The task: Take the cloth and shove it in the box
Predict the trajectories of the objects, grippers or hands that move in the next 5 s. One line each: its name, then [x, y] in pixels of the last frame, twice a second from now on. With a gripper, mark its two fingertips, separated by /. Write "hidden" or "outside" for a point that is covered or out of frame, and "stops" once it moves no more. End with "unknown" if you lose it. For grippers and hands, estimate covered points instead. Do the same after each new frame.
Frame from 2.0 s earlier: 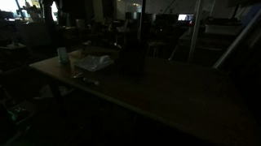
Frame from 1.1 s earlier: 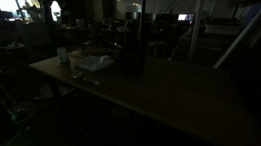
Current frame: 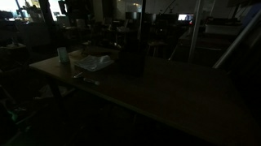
white cloth: [94, 63] [94, 63] [94, 63] [95, 63] [97, 63] [97, 61] [100, 53] [117, 47] [130, 43] [130, 52] [130, 52]
black robot gripper: [72, 27]/[84, 25] [78, 39]/[90, 37] [84, 51]/[96, 50] [90, 62]/[102, 61] [95, 59]/[99, 59] [95, 56]/[97, 55] [98, 45]/[101, 44] [117, 39]/[119, 38] [132, 36]/[134, 36] [130, 48]/[133, 48] [124, 49]/[138, 47]

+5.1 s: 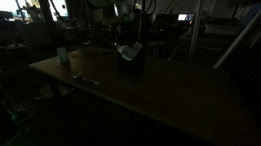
black box: [132, 61] [131, 61] [130, 61] [127, 60] [126, 62] [126, 62] [126, 62] [126, 62] [126, 62] [125, 62] [122, 61]
black robot gripper: [123, 49]/[138, 47] [120, 50]/[137, 49] [119, 53]/[134, 54] [117, 52]/[133, 54] [116, 46]/[133, 46] [116, 42]/[131, 41] [119, 46]/[128, 45] [124, 51]/[126, 50] [125, 51]/[128, 50] [123, 58]/[125, 58] [121, 66]/[123, 65]

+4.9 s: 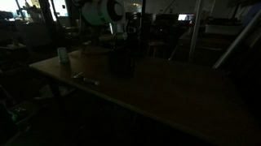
black robot gripper: [121, 66]/[123, 65] [121, 64]/[123, 64] [122, 58]/[124, 58] [121, 49]/[124, 48] [117, 46]/[119, 45] [114, 49]/[117, 49] [115, 55]/[118, 55] [117, 57]/[119, 57] [118, 59]/[120, 59] [119, 61]/[121, 61] [119, 61]/[121, 61]

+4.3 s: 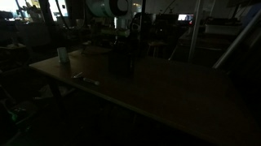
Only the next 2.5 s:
black robot gripper: [119, 61]/[121, 61] [119, 61]/[121, 61] [119, 61]/[121, 61] [118, 55]/[120, 55] [116, 44]/[118, 43] [115, 41]/[118, 40]

